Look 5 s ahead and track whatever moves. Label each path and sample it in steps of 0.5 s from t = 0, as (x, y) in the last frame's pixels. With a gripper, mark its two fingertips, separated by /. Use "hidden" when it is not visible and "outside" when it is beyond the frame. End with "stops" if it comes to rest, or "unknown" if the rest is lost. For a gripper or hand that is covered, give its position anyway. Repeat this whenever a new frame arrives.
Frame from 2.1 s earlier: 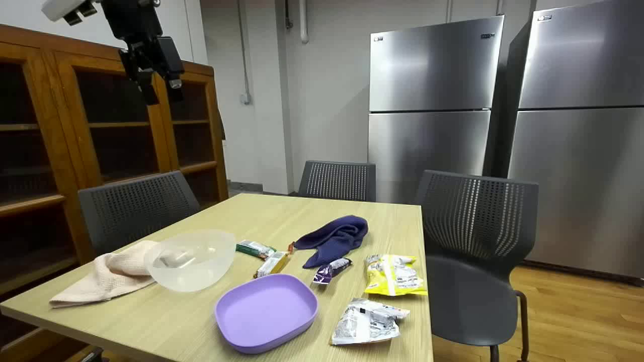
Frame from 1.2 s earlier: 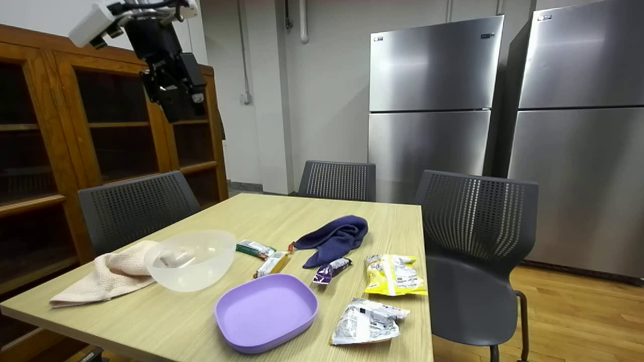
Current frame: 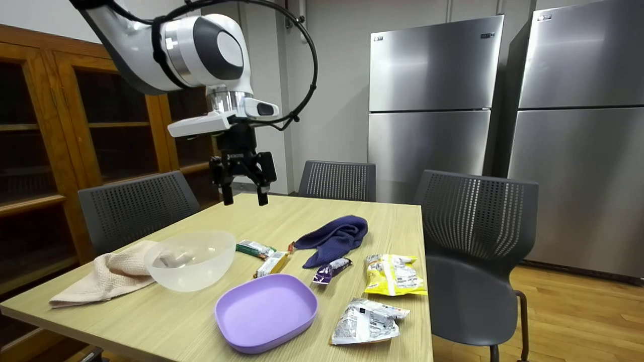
gripper: (264, 205)/(231, 205) (274, 213)/(242, 212) (273, 213)/(241, 213) (276, 224)/(245, 223) (283, 238)/(251, 236) (288, 249)/(256, 248) (289, 257)/(256, 256) (289, 263)/(256, 262) (288, 265)/(258, 264) (280, 267)/(266, 267) (281, 264)/(267, 263)

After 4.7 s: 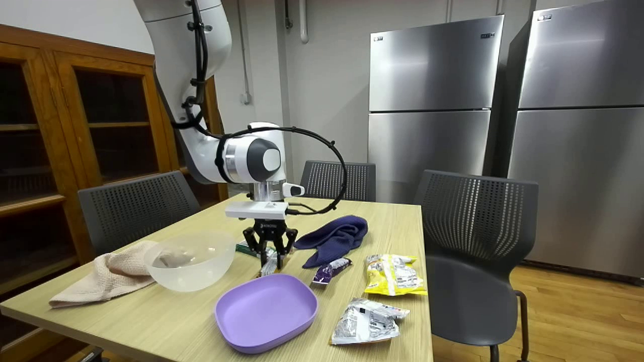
yellow and white snack bar: (272, 263) (274, 252) (273, 256) (271, 264) (269, 271) (257, 291) (256, 304) stops
gripper: (280, 267)/(266, 267) (283, 256)/(269, 256) (285, 242)/(271, 241) (279, 251)/(264, 249) (275, 274)/(261, 270) (263, 293)/(249, 288) (265, 293)/(244, 286) (291, 275)/(259, 266) (311, 261)/(280, 253) (324, 268)/(293, 262) (334, 276)/(303, 270)

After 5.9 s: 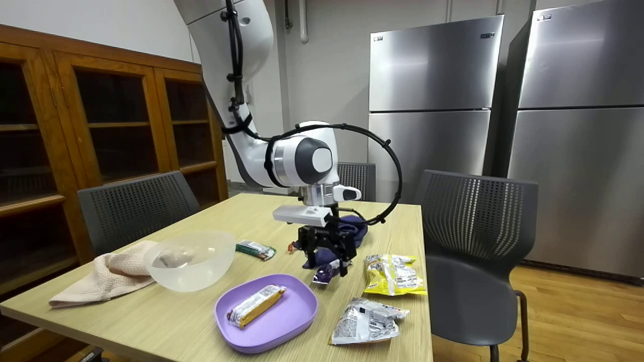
purple snack bar: (332, 270) (331, 270) (331, 266) (327, 249) (306, 251) (277, 264) (261, 286) (260, 297) (267, 302) (270, 314) (270, 320)
gripper: (344, 275)/(314, 269) (336, 281)/(321, 278) (332, 276)/(325, 274) (330, 254)/(323, 253) (310, 253)/(302, 252) (275, 274)/(267, 273) (255, 299)/(248, 298) (252, 309)/(245, 308) (264, 310)/(257, 308) (275, 308)/(258, 304) (292, 282)/(262, 274)

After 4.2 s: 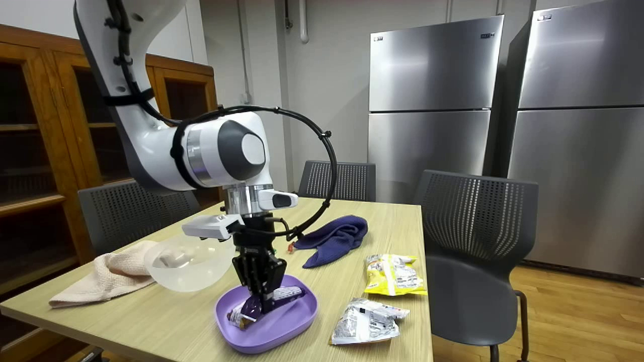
purple snack bar: (271, 303) (270, 320) stops
gripper: (267, 311)/(260, 309) (281, 298)/(258, 292) (296, 280)/(269, 270) (299, 286)/(278, 272) (299, 287)/(278, 273) (317, 293)/(303, 273) (349, 303)/(339, 279) (364, 313)/(358, 289) (375, 324)/(372, 298) (382, 334)/(381, 307) (384, 337)/(384, 319)

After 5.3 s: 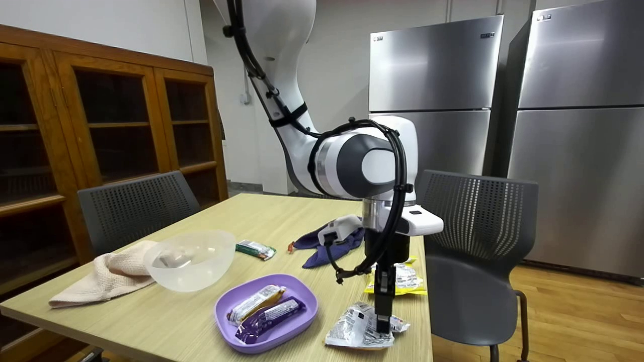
silver snack bag: (365, 328) (369, 332) (353, 306) (335, 279) (318, 251) (283, 236) (247, 220) (215, 220) (194, 226) (186, 239) (183, 248)
gripper: (385, 333)/(385, 325) (389, 330)/(389, 330) (391, 309)/(391, 308) (368, 274)/(368, 274) (333, 245)/(333, 245) (300, 223)/(299, 222) (263, 211)/(263, 211) (230, 212)/(230, 212) (208, 217)/(207, 217) (199, 230)/(199, 230) (196, 237)/(196, 237)

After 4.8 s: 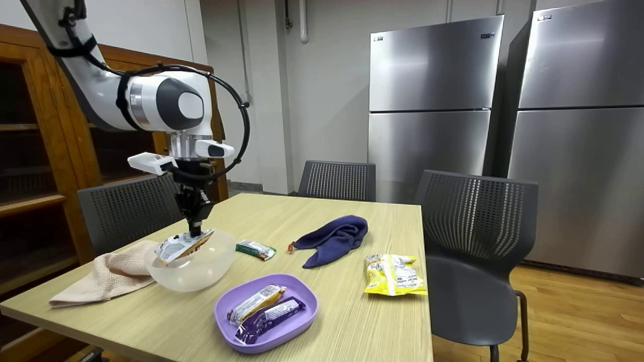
silver snack bag: (182, 247) (185, 251) (192, 268) stops
gripper: (196, 235)/(196, 235) (198, 237)/(197, 237) (209, 236)/(198, 232) (246, 228)/(227, 219) (288, 225)/(271, 214) (323, 230)/(308, 216) (349, 234)/(335, 220) (368, 249)/(352, 235) (369, 269)/(354, 254) (375, 284)/(360, 268) (383, 287)/(367, 271)

